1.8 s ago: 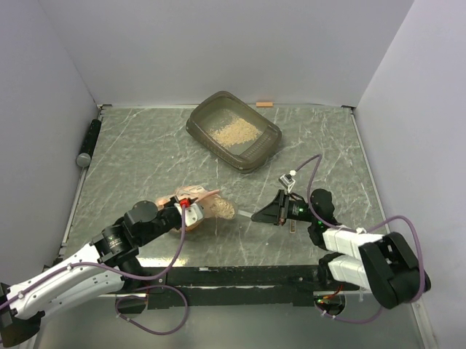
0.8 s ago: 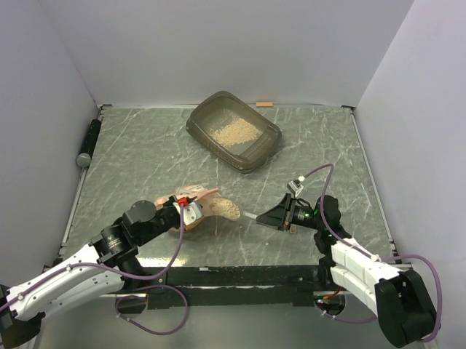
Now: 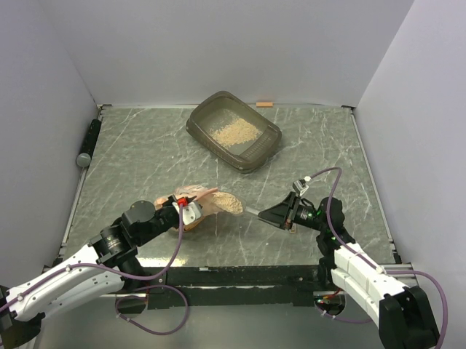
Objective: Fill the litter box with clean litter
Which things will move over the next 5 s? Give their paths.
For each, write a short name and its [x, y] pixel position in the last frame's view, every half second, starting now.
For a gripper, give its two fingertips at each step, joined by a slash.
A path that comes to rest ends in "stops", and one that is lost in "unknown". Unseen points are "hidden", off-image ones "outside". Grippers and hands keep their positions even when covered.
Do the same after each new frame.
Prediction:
clear plastic scoop: [236, 205] [235, 193] [237, 177] [240, 150] [246, 131] [252, 126] hidden hidden [252, 169] [237, 188] [224, 195]
robot's right gripper: [259, 214]/[259, 216] [259, 204]/[259, 206] [258, 186]/[258, 188] [258, 159]/[258, 163] [258, 136]/[259, 139] [262, 128]/[266, 130] [245, 134]/[250, 132] [259, 149]/[265, 146] [266, 178]/[271, 175] [255, 196]/[259, 193] [241, 197]/[245, 194]

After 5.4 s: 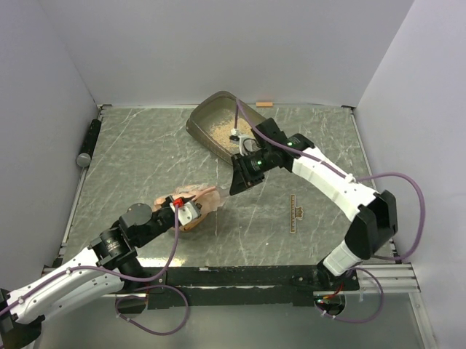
clear plastic scoop: [216, 196] hidden hidden hidden hidden [222, 204] [228, 207] [232, 207] [232, 200] [231, 174] [234, 148]
robot's right gripper: [231, 194]/[234, 193] [207, 199]/[211, 198] [207, 210]/[209, 210] [219, 208]/[220, 209] [229, 208]/[230, 209] [241, 212]/[242, 213] [248, 218]/[248, 219] [251, 216]/[251, 217] [251, 211]/[252, 213] [247, 187]/[247, 189] [242, 155]/[243, 159]

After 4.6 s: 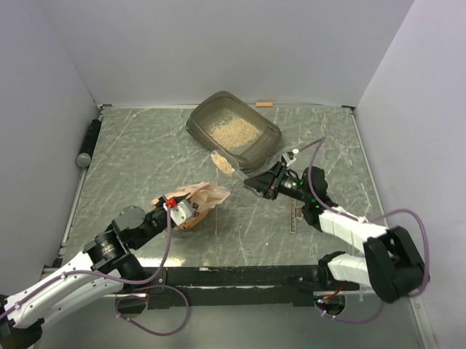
clear plastic scoop: [231, 167] [235, 142] [245, 128] [241, 129] hidden [250, 155] [240, 173] [230, 192] [220, 199] [215, 194] [213, 188]
robot's right gripper: [244, 181]/[245, 184] [245, 152]/[245, 155] [253, 135]/[256, 138] [254, 138]/[258, 139] [248, 144]/[252, 141] [261, 163]/[266, 160] [255, 189]/[259, 185] [248, 203]/[252, 200] [238, 206]/[241, 204] [230, 195]/[234, 194] [228, 184]/[232, 184]

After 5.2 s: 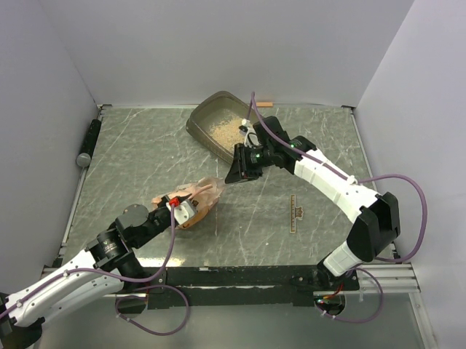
clear plastic scoop: [213, 187] [211, 186] [209, 187] hidden hidden [209, 198] [214, 200] [223, 201] [229, 203] [235, 206] [236, 201]
robot's right gripper: [227, 181]/[231, 181] [224, 176]/[229, 176] [222, 176]/[226, 176] [210, 185]/[214, 185] [209, 195]/[212, 195] [222, 196]/[224, 198] [230, 201]/[231, 203] [242, 202]/[243, 204] [251, 205]/[251, 207] [258, 211]/[258, 213] [259, 206]/[258, 208]

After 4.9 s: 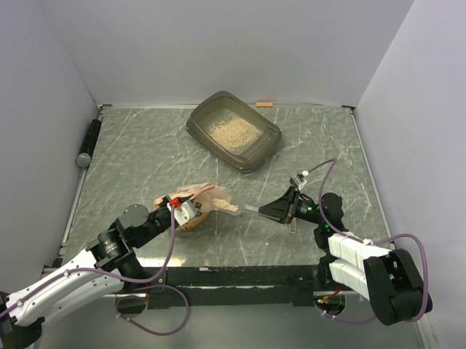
clear plastic scoop: [236, 206] [239, 177] [245, 146] [259, 121] [250, 133] hidden [246, 158] [228, 186] [214, 197] hidden hidden
robot's right gripper: [259, 209]/[258, 211] [262, 187]/[262, 189] [262, 151]/[262, 154] [271, 123]/[274, 125] [255, 138]/[260, 137] [259, 141]/[265, 140] [260, 167]/[264, 165] [249, 188]/[253, 186] [229, 193]/[233, 192] [214, 200]/[217, 200] [213, 210]/[215, 211]

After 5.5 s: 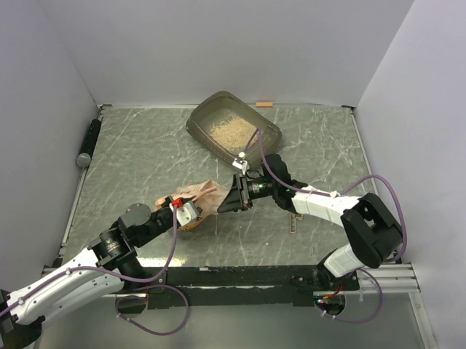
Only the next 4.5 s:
clear plastic scoop: [205, 204] [217, 204] [225, 203] [229, 205] [222, 200] [213, 198] hidden [206, 201] [211, 203] [215, 204]
robot's right gripper: [217, 211]/[219, 212] [235, 210]/[236, 211] [246, 210]/[246, 211] [252, 213]/[253, 215] [245, 199]/[248, 199] [224, 197]/[228, 196] [209, 200]/[213, 199] [214, 210]/[217, 210] [221, 210]/[222, 212] [223, 211]/[223, 214]

